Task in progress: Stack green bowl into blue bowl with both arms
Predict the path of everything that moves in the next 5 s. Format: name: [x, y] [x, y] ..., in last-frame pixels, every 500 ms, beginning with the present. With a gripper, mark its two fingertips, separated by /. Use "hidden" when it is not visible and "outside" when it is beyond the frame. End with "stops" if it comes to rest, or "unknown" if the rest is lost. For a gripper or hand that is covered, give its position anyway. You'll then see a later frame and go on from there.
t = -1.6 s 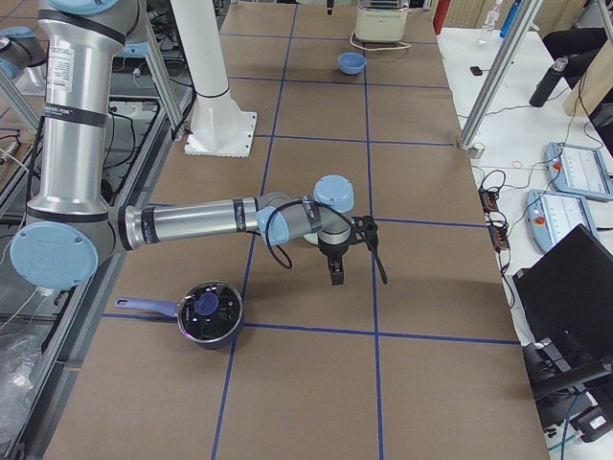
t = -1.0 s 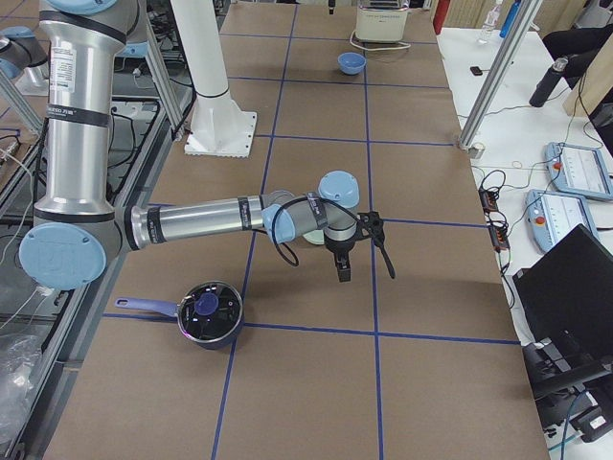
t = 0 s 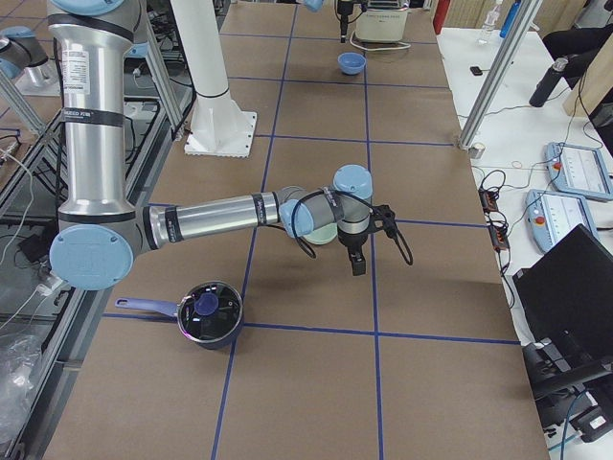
blue bowl: [351, 63] [351, 63] [351, 63] [351, 64] [351, 65] [351, 66] [351, 66] [350, 70] [348, 75] [342, 85] [333, 100]
robot's left gripper: [341, 34]/[341, 41] [349, 43]/[350, 50] [350, 50]/[350, 56] [349, 56]/[349, 59] [349, 57]/[349, 60] [348, 59]/[348, 61] [348, 59]/[348, 59] [350, 57]/[350, 58] [346, 65]/[346, 66] [337, 81]/[337, 81] [324, 95]/[325, 95]
robot's right gripper: [349, 247]/[357, 273] [346, 246]/[354, 272] [343, 244]/[351, 269] [335, 228]/[343, 254] [331, 231]/[340, 257] [329, 233]/[338, 259] [329, 232]/[336, 253] [326, 232]/[334, 253] [318, 231]/[326, 250] [316, 232]/[324, 250] [316, 235]/[321, 246]

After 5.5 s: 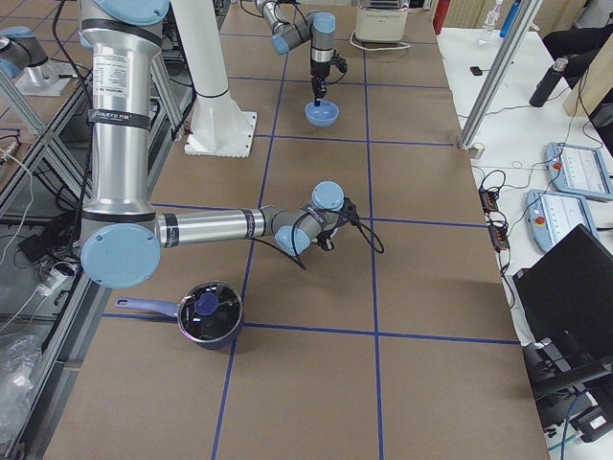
blue bowl: [321, 113] [320, 119] [320, 125] stops
green bowl: [319, 228] [321, 220] [323, 211] [331, 181] [338, 147] [339, 127] [338, 114] [335, 107] [331, 106] [328, 111] [324, 115]
robot's left gripper: [316, 105]/[316, 106] [315, 112]/[315, 113] [314, 117]/[314, 118] [314, 118]/[314, 119] [314, 119]/[314, 120] [313, 117]/[315, 120] [316, 108]/[319, 115] [325, 92]/[327, 98] [330, 86]/[331, 92] stops
robot's right gripper: [318, 238]/[320, 243] [319, 240]/[320, 241] [325, 233]/[326, 234] [338, 197]/[338, 198] [343, 163]/[343, 164] [342, 141]/[342, 142] [338, 127]/[338, 128] [332, 118]/[333, 119] [332, 121]/[332, 122] [329, 122]/[329, 123] [325, 127]/[325, 128]

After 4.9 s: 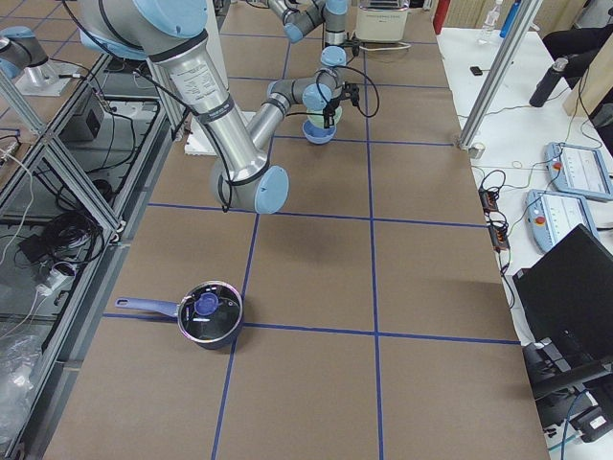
green bowl: [325, 115] [322, 117] [321, 121] [320, 126] stops
robot's left gripper: [330, 84]/[331, 90] [330, 84]/[331, 90] [330, 84]/[331, 91] [330, 84]/[331, 91] [331, 84]/[331, 90] [337, 74]/[337, 80] [346, 57]/[345, 63] [350, 36]/[348, 42] [347, 20]/[343, 27] [339, 10]/[336, 18] [335, 6]/[333, 15]
robot's right gripper: [326, 127]/[326, 127] [324, 128]/[324, 129] [323, 130]/[323, 131] [322, 126]/[324, 135] [325, 116]/[329, 133] [341, 122]/[343, 141] [351, 142]/[353, 162] [349, 158]/[354, 180] [343, 182]/[348, 205] [341, 213]/[342, 242] [333, 255]/[332, 287]

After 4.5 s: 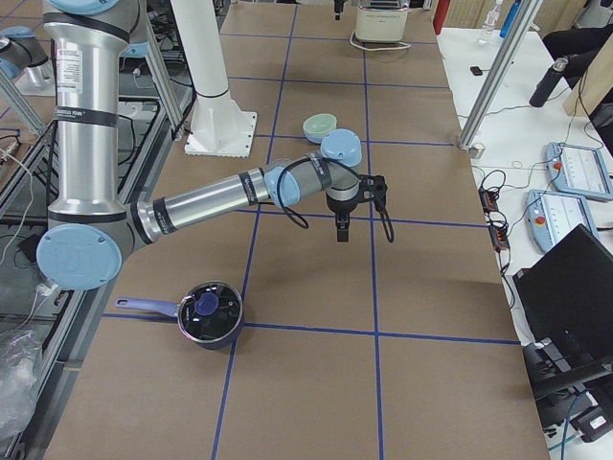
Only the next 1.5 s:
robot's right gripper: [341, 215]/[341, 243] [332, 257]/[332, 289] [329, 278]/[328, 310] [333, 277]/[333, 309]

